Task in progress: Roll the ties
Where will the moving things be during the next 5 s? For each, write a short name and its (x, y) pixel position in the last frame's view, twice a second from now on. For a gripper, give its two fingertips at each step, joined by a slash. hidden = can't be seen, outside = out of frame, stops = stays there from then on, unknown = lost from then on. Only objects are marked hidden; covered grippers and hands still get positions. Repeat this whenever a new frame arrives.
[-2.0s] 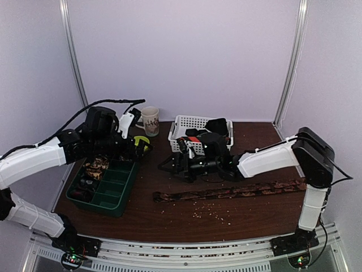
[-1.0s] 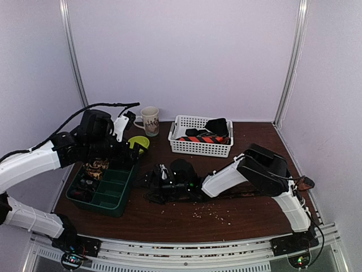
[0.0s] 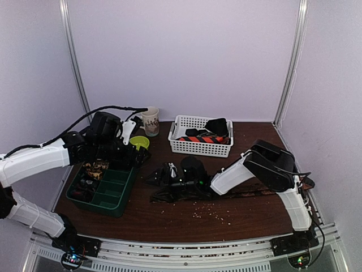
left gripper: (150, 155)/(139, 166) (151, 155)/(139, 166) (152, 155)/(140, 166) (153, 156)/(141, 167) (154, 157)/(143, 167) (161, 160)/(149, 169) (177, 170)/(162, 177) (218, 191)/(204, 198) (230, 193)/(215, 199) (231, 198)/(216, 203) (228, 201)/(212, 206)
right gripper: (143, 179)/(151, 197) (151, 176)/(160, 193) (160, 173)/(169, 189) (169, 171)/(178, 186) (180, 170)/(188, 186) (193, 165)/(198, 181) (207, 151)/(210, 168) (237, 153)/(245, 168) (248, 159)/(256, 173) (250, 162)/(258, 177) (248, 164)/(256, 179)

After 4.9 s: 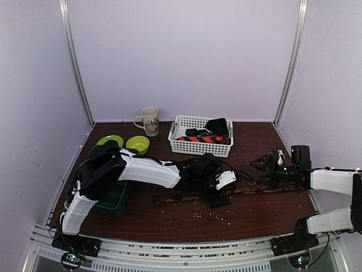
left gripper: (230, 203)/(214, 207) (212, 191)/(195, 198) (196, 185)/(178, 193) (190, 198)/(175, 204) (206, 196)/(190, 200) (192, 199)/(176, 204) (178, 203)/(162, 208) (163, 208)/(147, 213) (159, 209)/(143, 214) (162, 195)/(147, 203) (160, 168)/(145, 184)
right gripper: (249, 164)/(258, 179) (234, 166)/(240, 181) (222, 166)/(226, 181) (225, 160)/(231, 174) (228, 153)/(239, 164) (222, 158)/(229, 166) (215, 163)/(218, 168) (204, 170)/(205, 172) (184, 185)/(186, 188) (192, 193)/(195, 195) (201, 192)/(202, 195)

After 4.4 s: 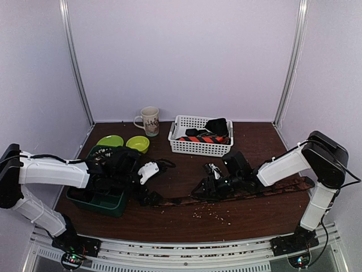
brown patterned tie: (243, 193) (245, 193) (252, 192) (253, 192) (254, 192) (255, 192) (256, 192) stops
left gripper: (162, 198)/(147, 206) (160, 172)/(146, 186) (162, 168)/(147, 185) (167, 192)/(150, 201) (173, 205)/(156, 210) (180, 200)/(166, 205) (187, 195)/(176, 200) (195, 194)/(185, 198) (204, 200)/(189, 205) (206, 201)/(190, 207) (203, 205)/(186, 210)
right gripper: (191, 193)/(193, 196) (200, 192)/(201, 195) (210, 190)/(212, 194) (205, 188)/(207, 191) (201, 191)/(203, 193) (197, 196)/(199, 198) (192, 201)/(194, 204) (196, 195)/(198, 198) (203, 191)/(205, 194) stops

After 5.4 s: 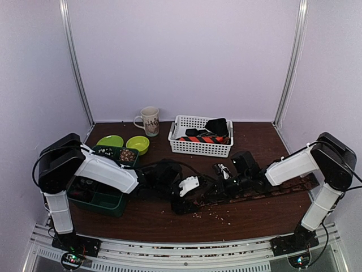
brown patterned tie: (258, 192) (259, 192) (258, 192) (258, 192) (258, 192) (256, 191) (251, 191) stops
left gripper: (200, 208)/(183, 214) (203, 205)/(185, 211) (202, 207)/(183, 213) (199, 206)/(181, 213) (200, 205)/(184, 214) (197, 204)/(181, 209) (185, 207)/(170, 212) (183, 204)/(166, 211) (184, 201)/(166, 209) (185, 200)/(166, 209) (188, 198)/(174, 206)
right gripper: (204, 195)/(206, 198) (208, 191)/(210, 194) (207, 193)/(209, 197) (205, 196)/(208, 199) (203, 193)/(205, 196) (200, 192)/(202, 195) (196, 196)/(198, 199) stops

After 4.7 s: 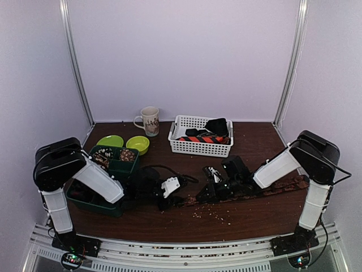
left gripper: (184, 200)/(166, 209) (191, 197)/(179, 205) (184, 205)/(168, 211) (183, 205)/(167, 212) (183, 205)/(168, 212) (194, 202)/(178, 208) (201, 201)/(185, 207) (200, 202)/(183, 209) (199, 202)/(182, 209) (194, 201)/(177, 212) (190, 194)/(171, 207)

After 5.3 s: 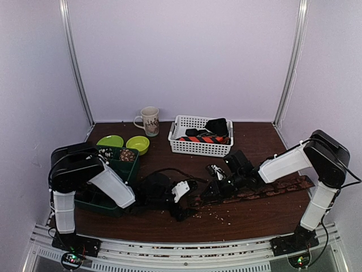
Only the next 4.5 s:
left gripper: (198, 211)/(181, 220) (193, 208)/(177, 217) (189, 210)/(172, 219) (190, 208)/(173, 217) (194, 206)/(177, 214) (199, 204)/(182, 212) (200, 203)/(184, 211) (199, 204)/(182, 213) (200, 211)/(182, 220) (202, 208)/(183, 217)

